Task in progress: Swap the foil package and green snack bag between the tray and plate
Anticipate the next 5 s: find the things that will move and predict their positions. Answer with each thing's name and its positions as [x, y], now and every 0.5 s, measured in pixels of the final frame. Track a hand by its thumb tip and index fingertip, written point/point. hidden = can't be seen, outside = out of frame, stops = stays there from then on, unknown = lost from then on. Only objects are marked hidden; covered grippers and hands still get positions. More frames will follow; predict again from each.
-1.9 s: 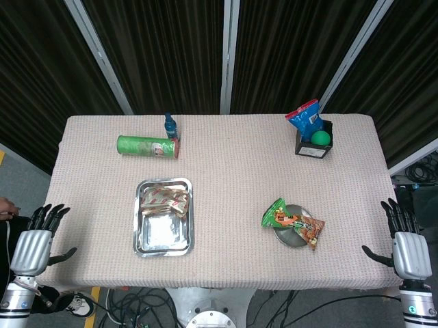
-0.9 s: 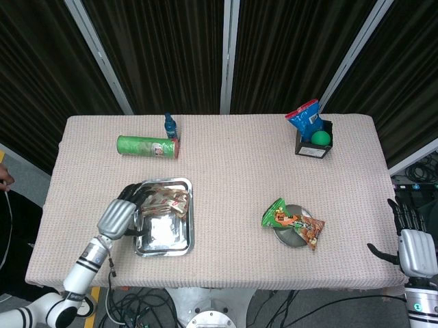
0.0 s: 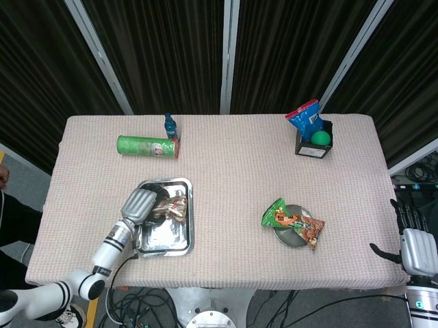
gold foil package: [166, 207] [177, 198] [219, 192] [221, 185] stops
green and orange snack bag: [293, 222] [293, 222] [293, 222] [293, 222] [293, 222] [292, 222] [291, 222] [275, 217] [233, 220] [231, 228] [231, 228]
left robot hand: [162, 219]/[166, 195] [174, 208]/[181, 188] [216, 200]/[222, 182] [218, 199]/[232, 164] [156, 213]/[163, 174] [111, 228]/[110, 189] [87, 239]/[80, 199] [76, 242]/[65, 203] [71, 243]/[60, 204] [70, 244]/[58, 204] [76, 246]/[65, 206]
right robot hand: [370, 244]/[391, 200] [372, 244]/[392, 200] [373, 245]/[395, 201] [371, 245]/[391, 201] [335, 243]/[343, 198] [309, 240]/[309, 198] [299, 237]/[297, 208] [286, 232]/[281, 209] [246, 232]/[237, 209] [243, 234]/[227, 191] [231, 214]/[219, 172]
bystander's hand: [5, 188]/[8, 180] [1, 243]/[10, 238] [3, 221]/[12, 217] [1, 169]/[7, 162] [11, 231]/[19, 226] [11, 233]/[18, 229] [4, 191]/[11, 188] [6, 181]/[13, 177] [2, 251]/[8, 246] [2, 213]/[9, 213] [3, 191]/[11, 190]

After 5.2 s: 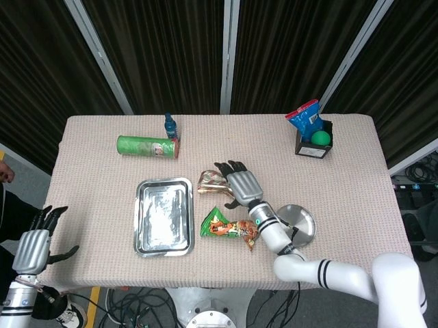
gold foil package: [221, 185] [222, 185] [227, 184] [270, 193] [285, 216] [287, 221] stops
green and orange snack bag: [231, 228] [231, 228] [231, 228] [231, 228] [230, 228] [230, 228] [231, 226] [231, 226] [230, 227] [222, 226] [178, 204]
left robot hand: [79, 247]/[68, 207] [76, 247]/[65, 208] [76, 247]/[64, 208] [86, 245]/[76, 205] [89, 245]/[80, 205] [100, 248]/[96, 207] [143, 252]/[154, 213] [200, 246]/[221, 213] [220, 240]/[241, 214] [219, 234]/[232, 218] [177, 214]/[188, 197]
right robot hand: [225, 205]/[215, 163] [225, 199]/[218, 167] [234, 196]/[228, 174] [278, 205]/[272, 184] [292, 230]/[286, 202] [309, 233]/[309, 188] [348, 221]/[366, 172] [378, 219]/[404, 172] [386, 221]/[415, 173] [385, 221]/[414, 174] [379, 219]/[409, 172]
bystander's hand: [4, 180]/[12, 179] [15, 204]/[22, 205] [10, 207]/[16, 206] [2, 174]/[6, 169] [5, 209]/[11, 209] [5, 214]/[12, 214] [8, 180]/[16, 181] outside [7, 231]/[13, 230] [6, 192]/[13, 191] [7, 191]/[13, 191]

